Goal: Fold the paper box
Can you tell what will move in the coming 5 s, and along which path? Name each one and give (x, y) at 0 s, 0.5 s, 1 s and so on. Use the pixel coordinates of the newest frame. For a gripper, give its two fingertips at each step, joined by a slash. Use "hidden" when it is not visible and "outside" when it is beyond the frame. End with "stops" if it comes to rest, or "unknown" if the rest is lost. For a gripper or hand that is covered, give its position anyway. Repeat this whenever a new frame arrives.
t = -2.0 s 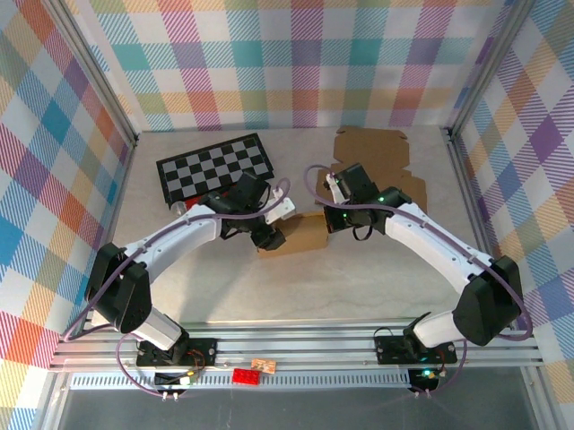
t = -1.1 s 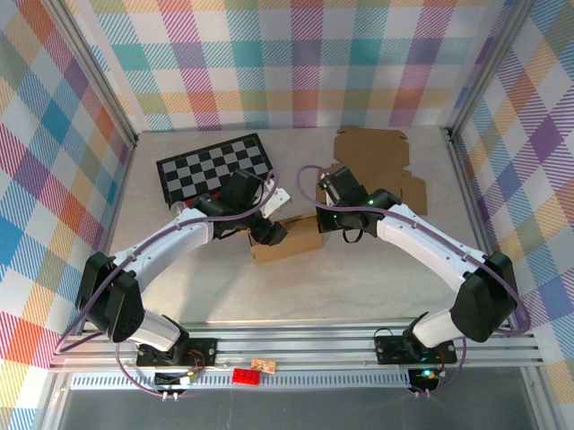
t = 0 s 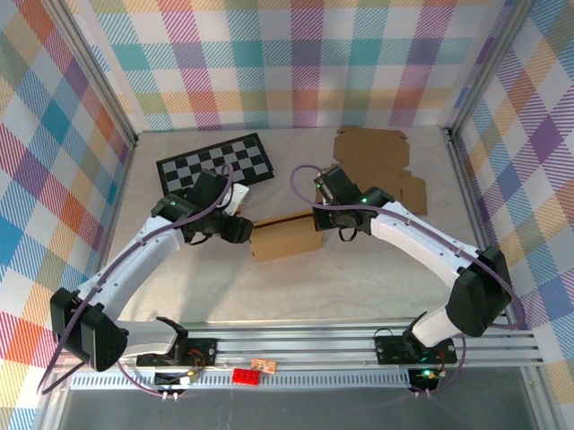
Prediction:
robot's left gripper: (229, 222)/(246, 230) (236, 224)/(242, 227) (240, 227)/(243, 228) (246, 228)/(246, 228) (248, 231)/(248, 231) (249, 231)/(249, 231) (250, 234)/(250, 234) stops
robot's right gripper: (322, 216)/(322, 216) (322, 216)/(322, 216) (322, 216)/(322, 215) (322, 215)/(322, 215) (322, 215)/(322, 214) (322, 215)/(322, 215) (322, 214)/(322, 214) (322, 216)/(322, 216) (320, 227)/(336, 228) (317, 216)/(331, 239) (315, 216)/(321, 236)

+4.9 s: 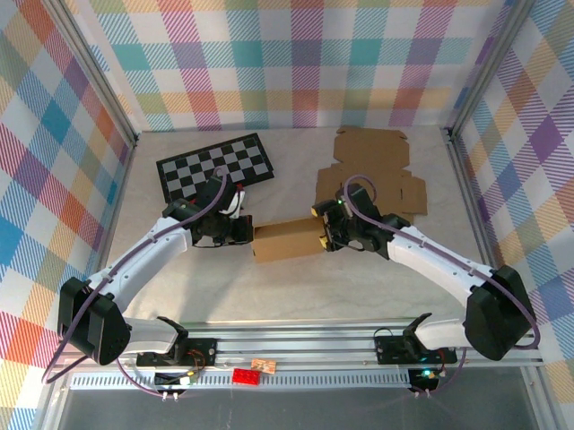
folded brown cardboard box: (289, 239) (289, 239) (288, 239) (288, 239) (289, 239) (289, 239) (289, 239) (290, 239) (291, 244) (296, 265) (294, 266)
robot's left gripper: (251, 238)/(251, 238) (244, 241)/(257, 238) (238, 234)/(249, 221) (244, 241)/(251, 229) (247, 241)/(252, 234) (248, 240)/(252, 234) (249, 239)/(252, 234) (249, 238)/(252, 234) (254, 247)/(257, 244) (254, 269)/(258, 267) (249, 257)/(258, 251)
robot's right gripper: (315, 213)/(321, 235) (315, 218)/(319, 232) (315, 218)/(319, 232) (315, 219)/(319, 233) (317, 220)/(321, 235) (323, 219)/(330, 234) (323, 222)/(330, 237) (314, 211)/(323, 238) (325, 221)/(335, 246) (325, 248)/(336, 269) (323, 262)/(336, 274)

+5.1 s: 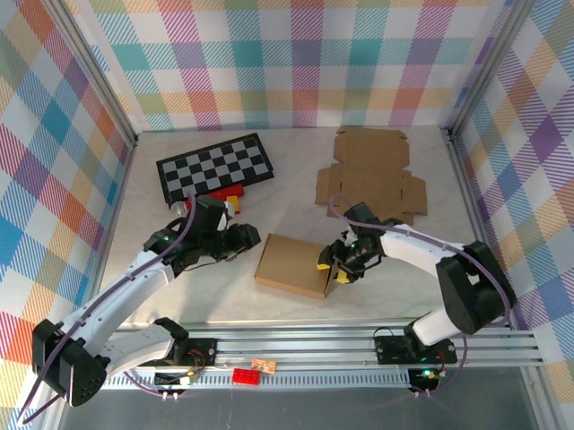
folded brown cardboard box: (294, 266) (251, 255) (202, 252) stops
robot's left gripper: (248, 246)/(258, 239) (221, 235)/(232, 231) (200, 251)/(212, 248) (198, 248)/(225, 239) (260, 229)/(274, 220) (307, 219)/(317, 209) (324, 208)/(329, 198) (326, 203)/(329, 194) (326, 197)/(327, 195) (325, 196)/(325, 196) (323, 188)/(323, 188)
robot's right gripper: (319, 268)/(333, 278) (276, 256)/(286, 259) (228, 244)/(238, 245) (233, 240)/(249, 241) (346, 186)/(357, 195) (375, 189)/(381, 200) (379, 180)/(385, 192) (378, 186)/(382, 197) (377, 200)/(383, 210) (376, 190)/(383, 203) (359, 208)/(363, 231)

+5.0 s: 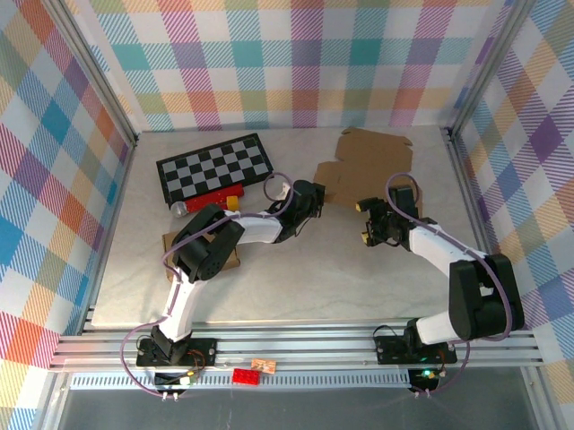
brown cardboard box blank with flaps: (370, 174) (365, 172) (363, 171) (362, 167) (361, 162) (361, 159) (378, 188) (344, 222) (341, 223) (339, 223) (336, 227)
robot's left gripper: (323, 188)/(323, 188) (322, 189)/(322, 189) (324, 193)/(324, 193) (325, 191)/(325, 191) (322, 199)/(323, 187) (292, 183)/(300, 171) (263, 186)/(274, 177) (263, 186)/(275, 177) (284, 198)/(295, 187) (294, 195)/(303, 184) (304, 191)/(311, 183)
robot's right gripper: (359, 208)/(363, 231) (365, 196)/(365, 210) (369, 197)/(369, 204) (373, 195)/(373, 199) (375, 183)/(375, 184) (381, 155)/(381, 155) (393, 144)/(393, 145) (335, 172)/(336, 172) (327, 175)/(327, 175) stops

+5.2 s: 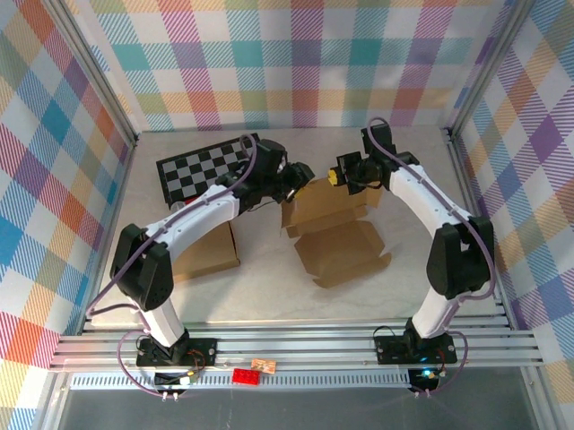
brown cardboard box blank with flaps: (334, 230) (342, 215) (341, 214) (341, 213) (340, 221) (339, 231) (338, 241) (342, 239) (342, 233) (341, 228) (339, 226)
robot's left gripper: (302, 187)/(311, 177) (265, 201)/(269, 195) (288, 213)/(291, 205) (299, 214)/(301, 206) (296, 221)/(302, 211) (264, 246)/(276, 236) (238, 245)/(250, 238) (264, 237)/(276, 235) (275, 230)/(288, 232) (279, 231)/(294, 233) (278, 228)/(293, 230)
robot's right gripper: (331, 177)/(331, 177) (355, 169)/(355, 169) (363, 165)/(363, 166) (362, 166)/(362, 166) (361, 167)/(361, 167) (337, 177)/(337, 177) (323, 190)/(323, 190) (319, 193)/(319, 193) (317, 189)/(317, 189) (315, 187)/(315, 187) (315, 185)/(315, 185)

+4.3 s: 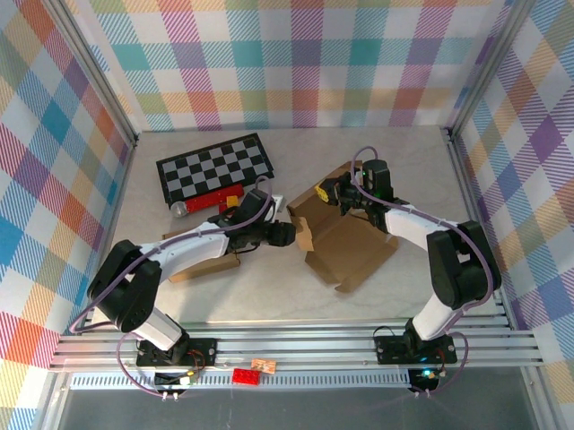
brown cardboard box blank with flaps: (342, 229) (340, 227) (338, 225) (336, 223) (335, 225) (335, 226) (336, 228) (331, 232) (316, 233) (315, 238) (312, 237)
robot's left gripper: (279, 232)/(293, 234) (277, 228)/(293, 230) (279, 230)/(294, 232) (283, 234)/(295, 236) (287, 232)/(297, 233) (291, 228)/(300, 229) (291, 225)/(294, 225) (286, 223)/(286, 223) (272, 217)/(272, 217) stops
robot's right gripper: (316, 188)/(316, 188) (315, 184)/(315, 184) (314, 188)/(314, 189) (315, 191)/(315, 191) (316, 194)/(317, 194) (315, 194)/(315, 194) (317, 193)/(317, 193) (314, 193)/(315, 202) (344, 164)/(352, 183) (345, 171)/(355, 186) (330, 177)/(340, 192)

